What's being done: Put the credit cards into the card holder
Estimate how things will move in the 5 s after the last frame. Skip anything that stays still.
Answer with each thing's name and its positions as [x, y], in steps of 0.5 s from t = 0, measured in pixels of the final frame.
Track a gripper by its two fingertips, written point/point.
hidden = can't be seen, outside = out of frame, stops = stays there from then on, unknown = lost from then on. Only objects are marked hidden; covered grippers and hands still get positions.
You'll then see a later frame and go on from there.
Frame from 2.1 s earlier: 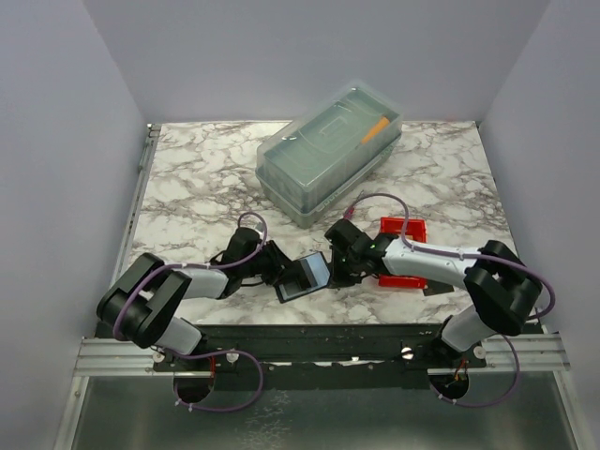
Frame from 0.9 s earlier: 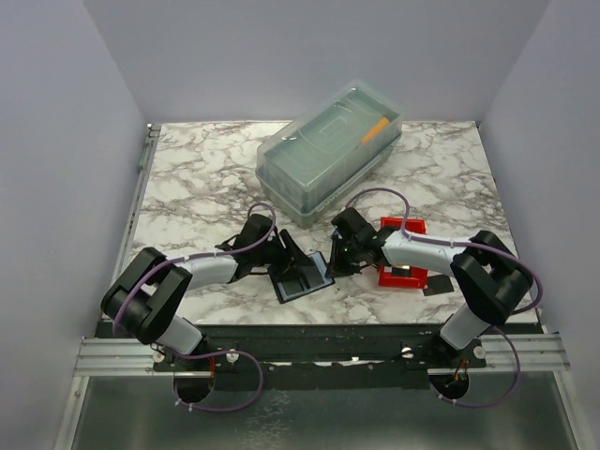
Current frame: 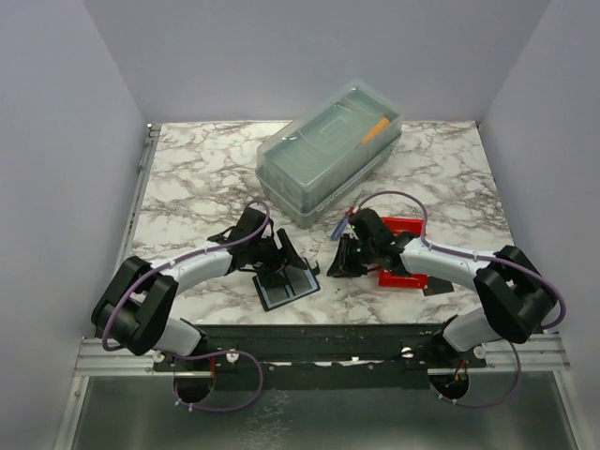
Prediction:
black card holder with blue-grey pockets: [287, 284] [287, 284] [287, 284] [287, 284] [291, 281] [297, 275] [303, 269] stops
robot's left gripper: [288, 281]/[306, 267] [293, 270]/[295, 269] [289, 282]/[289, 282] [289, 282]/[289, 282] [289, 281]/[289, 281] [280, 252]/[294, 245] [261, 244]/[277, 237] [293, 250]/[307, 246] [368, 252]/[382, 252] [376, 252]/[389, 250] [386, 252]/[390, 251]
robot's right gripper: [328, 274]/[332, 275] [311, 268]/[317, 270] [307, 275]/[313, 278] [304, 280]/[311, 283] [300, 282]/[302, 282] [313, 269]/[313, 269] [278, 276]/[297, 278] [337, 236]/[356, 243] [391, 234]/[411, 250] [398, 245]/[412, 269] [404, 239]/[414, 259]

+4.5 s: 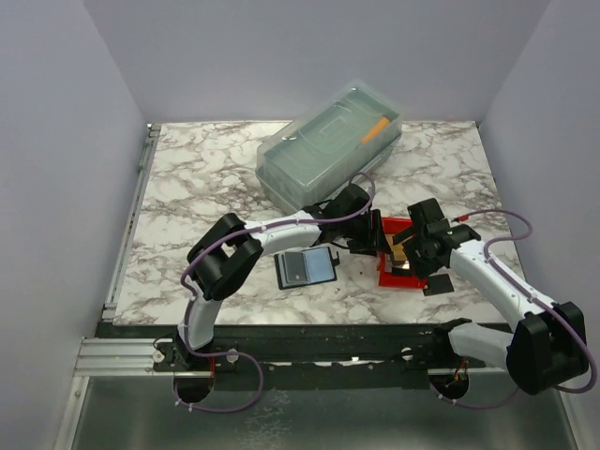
red plastic bin: [402, 253] [407, 254] [411, 255] [411, 255] [411, 254] [411, 252] [412, 247] [412, 242] [408, 239] stops
gold credit card with black stripe: [398, 252] [401, 252] [403, 251] [405, 250] [407, 249] [409, 247] [408, 243] [408, 239] [404, 234] [403, 233] [406, 238]
robot's left gripper: [376, 253]/[389, 251] [387, 252]/[390, 252] [382, 254]/[392, 252] [377, 219]/[394, 219] [375, 223]/[392, 225] [381, 225]/[391, 225] [385, 225]/[388, 225] [384, 224]/[387, 225] [379, 221]/[381, 221] [382, 215]/[384, 216] [387, 209]/[389, 211]
robot's right gripper: [398, 244]/[412, 268] [404, 239]/[414, 258] [400, 235]/[409, 248] [405, 232]/[419, 251] [404, 239]/[420, 259] [402, 227]/[423, 248] [401, 224]/[421, 245] [400, 215]/[422, 236] [404, 233]/[424, 256] [402, 237]/[422, 259] [401, 232]/[415, 253]

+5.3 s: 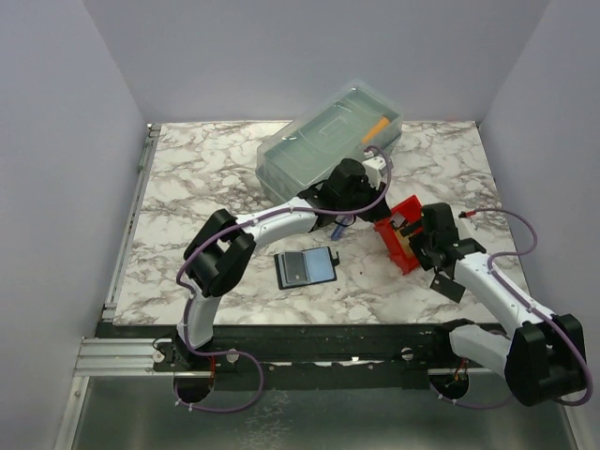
red plastic bin: [405, 234] [408, 236] [409, 236] [409, 238] [409, 242] [408, 246] [408, 252] [411, 264] [415, 274] stops
gold credit card with black stripe: [408, 240] [410, 242] [411, 243] [412, 244] [412, 246] [413, 250] [414, 256] [417, 270] [419, 282] stops
robot's left gripper: [387, 212]/[389, 213] [391, 214]/[393, 215] [394, 214]/[396, 215] [395, 215]/[397, 216] [393, 215]/[394, 216] [391, 215]/[393, 216] [390, 216]/[391, 217] [389, 216]/[390, 217] [388, 211]/[388, 211] [388, 232]/[402, 239] [394, 246]/[399, 250]
robot's right gripper: [406, 233]/[418, 253] [414, 238]/[424, 252] [417, 237]/[426, 251] [416, 234]/[426, 249] [418, 243]/[424, 253] [418, 250]/[424, 260] [423, 258]/[427, 264] [427, 265]/[429, 268] [429, 281]/[429, 283] stops

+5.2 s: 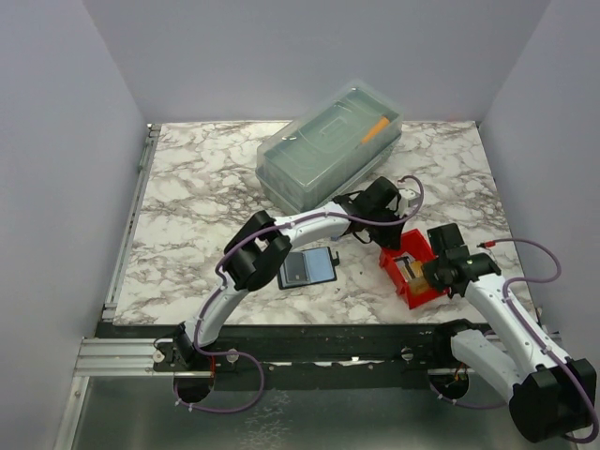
red plastic bin: [413, 268] [406, 254] [403, 240] stops
gold credit card with black stripe: [420, 277] hidden hidden [441, 277] [441, 277] [441, 277] [441, 277] [441, 277] [441, 277] [441, 277] [425, 279]
robot's left gripper: [394, 244]/[396, 246] [385, 234]/[388, 236] [382, 220]/[385, 222] [383, 220]/[386, 222] [379, 223]/[381, 224] [378, 216]/[392, 222] [381, 211]/[397, 217] [370, 224]/[385, 230] [362, 231]/[376, 238] [352, 236]/[366, 244] [352, 236]/[366, 244]
robot's right gripper: [428, 276]/[428, 277] [426, 271]/[426, 271] [426, 280]/[427, 282] [427, 266]/[436, 283] [443, 245]/[459, 273] [453, 253]/[459, 265] [441, 262]/[444, 269] [417, 280]/[420, 286] [446, 249]/[461, 272] [450, 262]/[462, 276] [433, 266]/[440, 276]

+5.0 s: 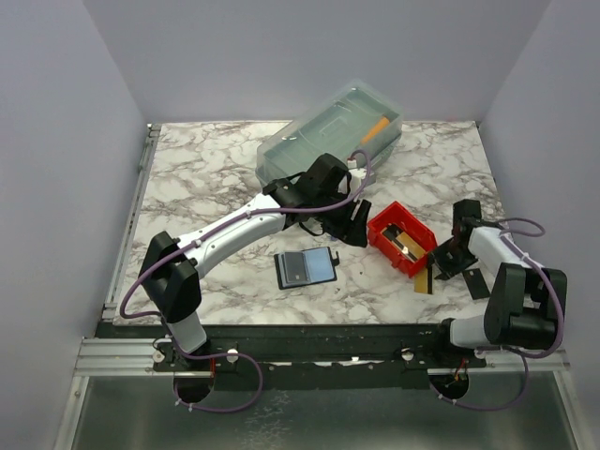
red plastic bin: [402, 238] [398, 235] [392, 230] [388, 225] stops
gold credit card with black stripe: [424, 279] [407, 277] [406, 276] [407, 276] [407, 276] [407, 276] [408, 276] [371, 299] stops
robot's left gripper: [352, 236]/[366, 244] [351, 235]/[365, 243] [349, 243]/[364, 251] [340, 257]/[354, 264] [344, 264]/[358, 269] [342, 268]/[357, 272] [341, 269]/[356, 273] [341, 269]/[356, 273] [343, 283]/[354, 285] [345, 286]/[358, 286] [351, 288]/[364, 288]
robot's right gripper: [428, 268]/[435, 278] [394, 286]/[401, 296] [401, 269]/[408, 279] [428, 243]/[434, 250] [401, 269]/[407, 275] [396, 262]/[407, 278] [417, 265]/[426, 273] [375, 276]/[384, 285] [372, 297]/[377, 301] [384, 308]/[388, 311] [385, 311]/[387, 312]

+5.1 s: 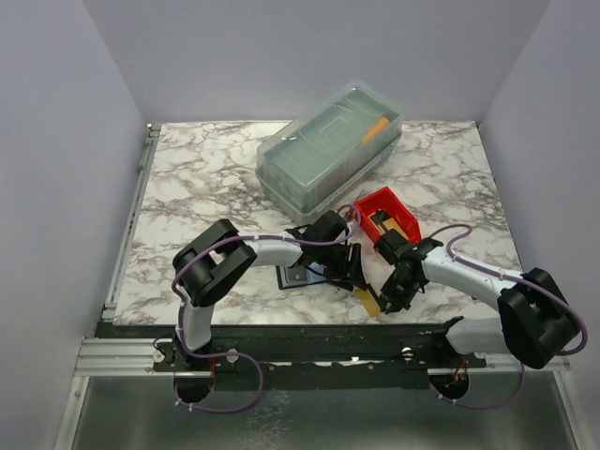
gold credit card with black stripe: [369, 300] [370, 300] [368, 297] [365, 298] [359, 306] [355, 317] [355, 319] [355, 319] [355, 319] stops
robot's left gripper: [353, 288]/[365, 287] [359, 292]/[371, 291] [352, 285]/[366, 283] [332, 273]/[346, 271] [327, 270]/[341, 268] [328, 271]/[341, 269] [348, 307]/[351, 308] [348, 312]/[349, 313] stops
robot's right gripper: [385, 311]/[387, 312] [384, 311]/[386, 312] [375, 293]/[390, 303] [364, 273]/[378, 279] [347, 289]/[361, 295] [346, 297]/[360, 304] [359, 309]/[377, 322] [358, 321]/[377, 334] [354, 319]/[371, 331] [353, 315]/[367, 326] [357, 314]/[366, 322]

